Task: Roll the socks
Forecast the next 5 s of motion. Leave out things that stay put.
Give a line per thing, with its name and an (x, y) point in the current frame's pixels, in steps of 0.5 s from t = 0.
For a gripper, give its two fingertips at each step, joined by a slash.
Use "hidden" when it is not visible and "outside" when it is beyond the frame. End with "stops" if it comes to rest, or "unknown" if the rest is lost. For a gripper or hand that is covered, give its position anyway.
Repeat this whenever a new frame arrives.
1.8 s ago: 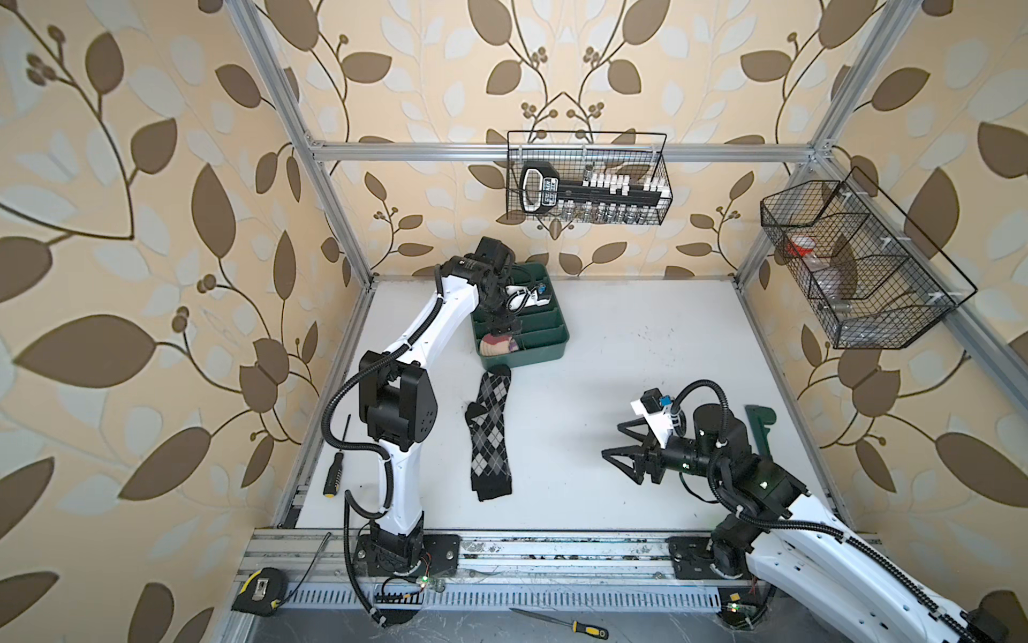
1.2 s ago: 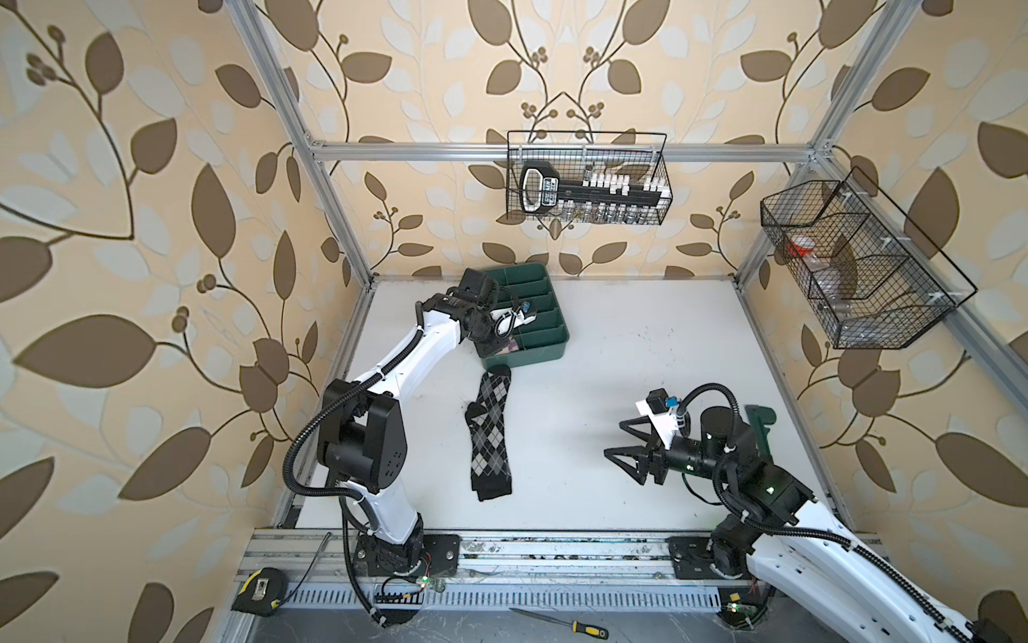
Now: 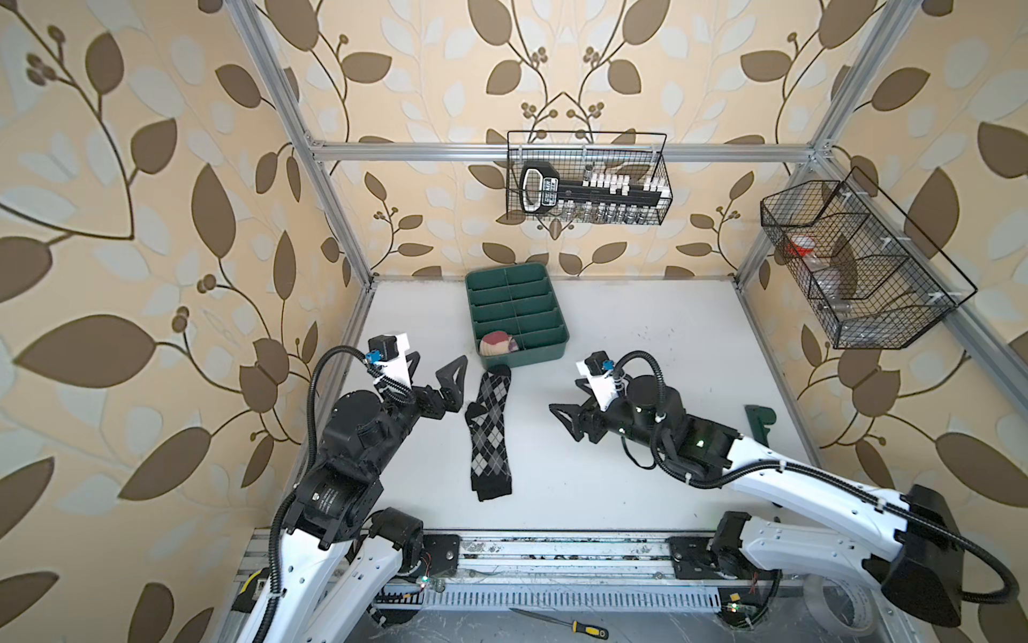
black and grey argyle socks: (490, 432) (490, 432) (490, 432) (490, 432) (490, 432) (488, 434) (506, 437) (550, 423) (573, 416) stops
robot's left gripper: (420, 354)/(465, 358) (405, 383)/(449, 375) (404, 387)/(450, 382) (406, 389)/(452, 385) (408, 387)/(454, 386) (410, 385)/(456, 384) (415, 385)/(461, 384) (419, 381)/(465, 382) (429, 373)/(475, 380) (441, 365)/(485, 365) (448, 341)/(488, 327)
robot's right gripper: (551, 406)/(576, 384) (514, 407)/(537, 409) (500, 395)/(519, 398) (493, 377)/(511, 381) (489, 375)/(503, 378) (496, 380)/(497, 380) (536, 390)/(537, 390) (585, 382)/(586, 382) (604, 364)/(628, 369) (619, 350)/(647, 344) (661, 356)/(699, 354)

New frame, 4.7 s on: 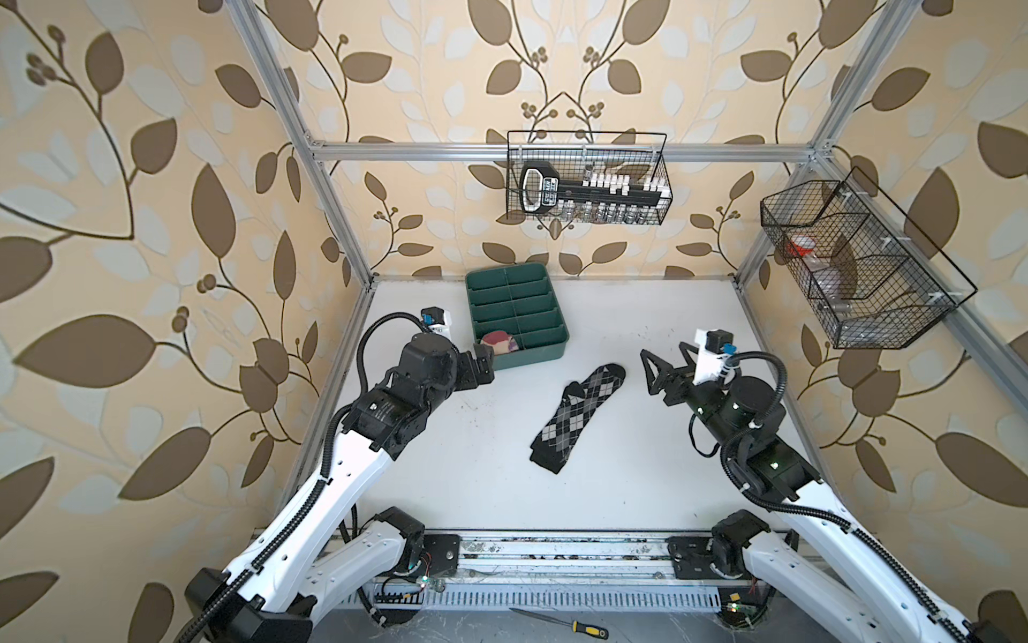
robot's left gripper: (448, 357)/(491, 351) (450, 335)/(486, 315) (459, 325)/(485, 315) (463, 329)/(482, 323) (468, 326)/(476, 323) (471, 326)/(473, 325) (464, 319)/(466, 319) (441, 313)/(474, 318) (487, 265)/(531, 283) (532, 378)/(557, 419) (552, 414)/(571, 457)
robot's right gripper: (643, 352)/(679, 345) (648, 366)/(683, 361) (602, 410)/(636, 395) (602, 414)/(636, 399) (601, 413)/(635, 399) (601, 413)/(636, 399) (601, 419)/(634, 402) (609, 418)/(644, 407) (636, 386)/(668, 394) (652, 377)/(678, 394) (644, 379)/(669, 394)

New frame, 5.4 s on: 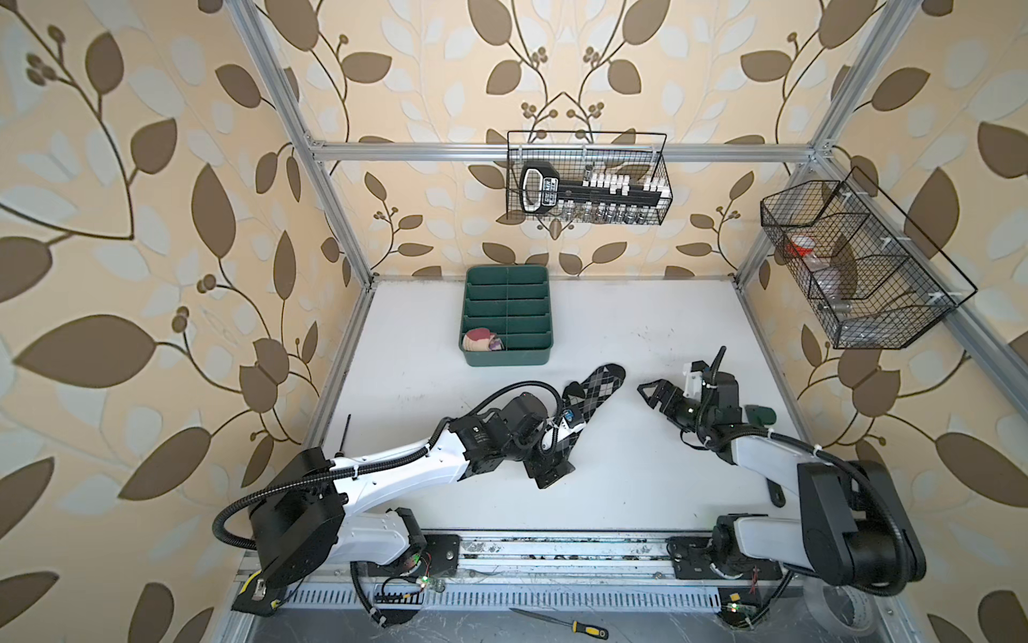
robot's left gripper: (553, 427)/(572, 468) (546, 419)/(572, 455) (532, 423)/(566, 441) (524, 433)/(554, 438) (535, 442)/(552, 445) (539, 449)/(541, 449) (539, 463)/(540, 463) (536, 468)/(548, 470) (526, 437)/(566, 449) (506, 372)/(546, 409) (482, 399)/(513, 443)
robot's right gripper: (640, 388)/(662, 404) (613, 377)/(626, 387) (613, 374)/(618, 378) (613, 373)/(618, 376) (614, 373)/(618, 376) (615, 373)/(619, 375) (615, 372)/(619, 375) (604, 369)/(609, 371) (629, 351)/(644, 357) (646, 324)/(686, 317) (583, 446)/(591, 402)

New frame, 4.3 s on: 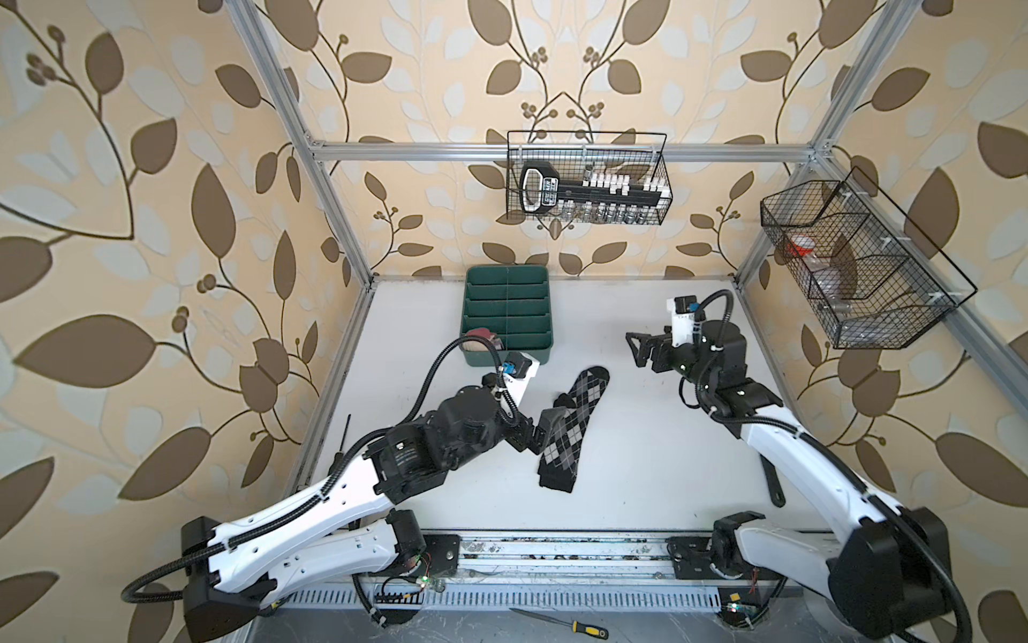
robot's left gripper: (524, 381)/(563, 410) (487, 391)/(520, 434) (473, 404)/(503, 449) (473, 405)/(503, 450) (474, 403)/(504, 448) (476, 403)/(507, 447) (480, 404)/(508, 449) (519, 434)/(526, 489) (538, 447)/(552, 496) (559, 467)/(570, 514) (567, 465)/(579, 501)
robot's right gripper: (629, 334)/(665, 329) (597, 386)/(625, 350) (589, 490)/(583, 454) (573, 485)/(568, 457) (566, 490)/(562, 463) (556, 487)/(553, 468) (564, 481)/(564, 479) (587, 473)/(587, 472) (596, 476)/(596, 474) stops

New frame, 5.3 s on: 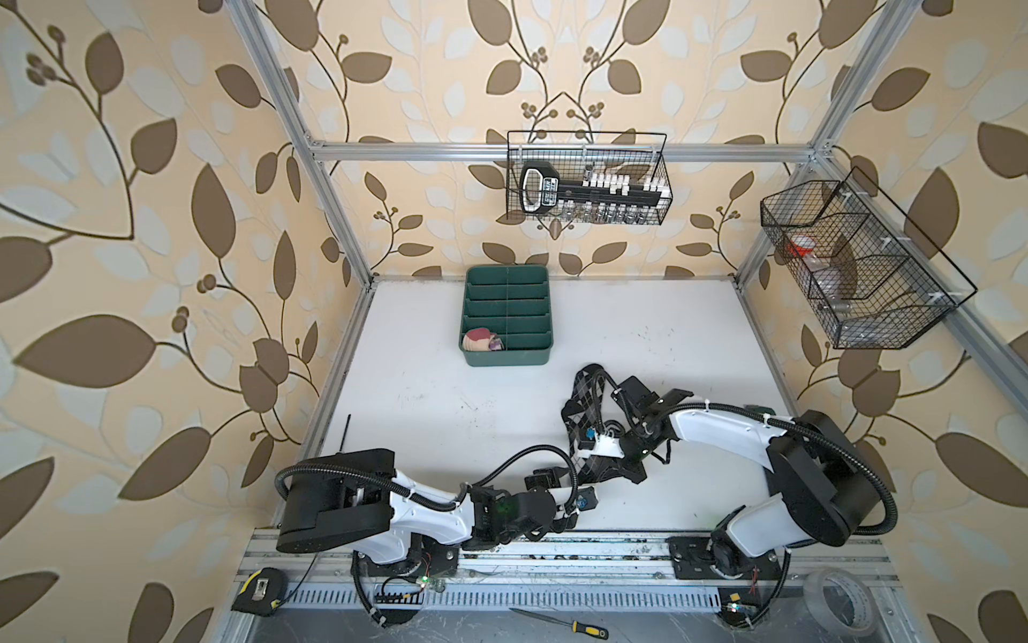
robot's left gripper: (571, 469)/(580, 502) (577, 477)/(584, 507) (578, 473)/(586, 500) (576, 473)/(586, 506) (580, 472)/(589, 499) (577, 468)/(589, 495) (577, 472)/(586, 491) (579, 476)/(585, 490) (583, 480)/(586, 486) (578, 475)/(589, 496) (585, 484)/(590, 496)
robot's right gripper: (598, 479)/(597, 478) (598, 478)/(598, 477) (599, 483)/(599, 482) (599, 478)/(599, 477) (598, 475)/(598, 474) (598, 475)/(598, 474) (598, 475)/(598, 474) (598, 474)/(598, 473) (599, 477)/(599, 470) (599, 471)/(598, 466) (600, 445)/(600, 439)

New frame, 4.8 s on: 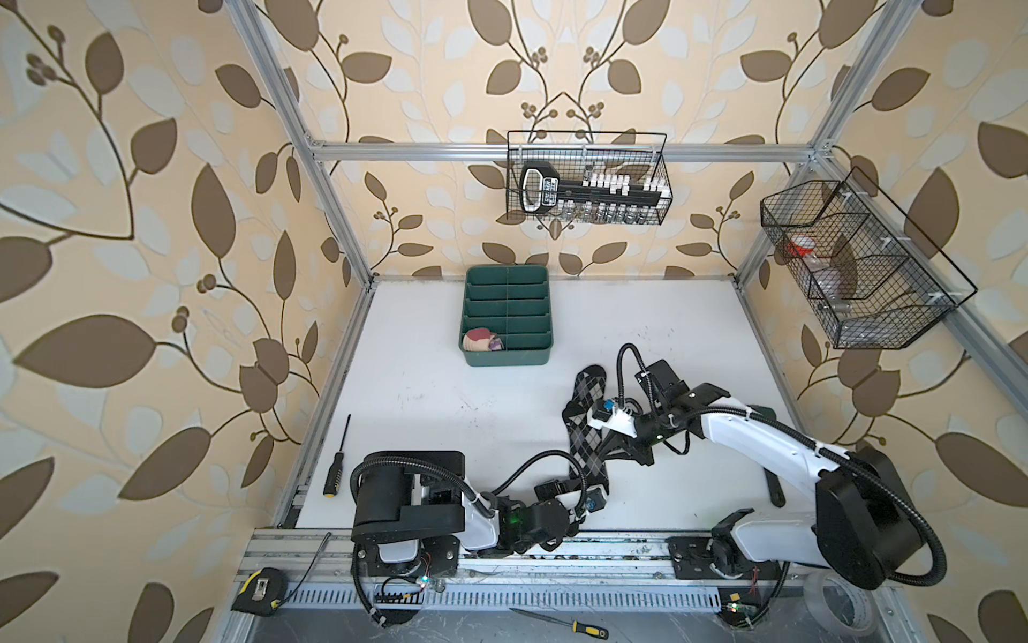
robot's left gripper: (580, 480)/(588, 498) (588, 486)/(590, 491) (587, 479)/(588, 483) (588, 478)/(589, 480) (585, 470)/(586, 472) (586, 467)/(586, 468) (585, 466)/(586, 468) (584, 467)/(585, 469) (584, 467)/(584, 469) (559, 427)/(577, 459) (539, 403)/(548, 448)
robot's right gripper: (600, 457)/(600, 451) (607, 436)/(607, 428) (638, 440)/(641, 427) (640, 472)/(639, 458) (624, 492)/(619, 477) (611, 493)/(603, 470) (602, 487)/(597, 465) (596, 479)/(593, 459) (593, 471)/(593, 469) (598, 480)/(597, 478) (596, 484)/(596, 483)

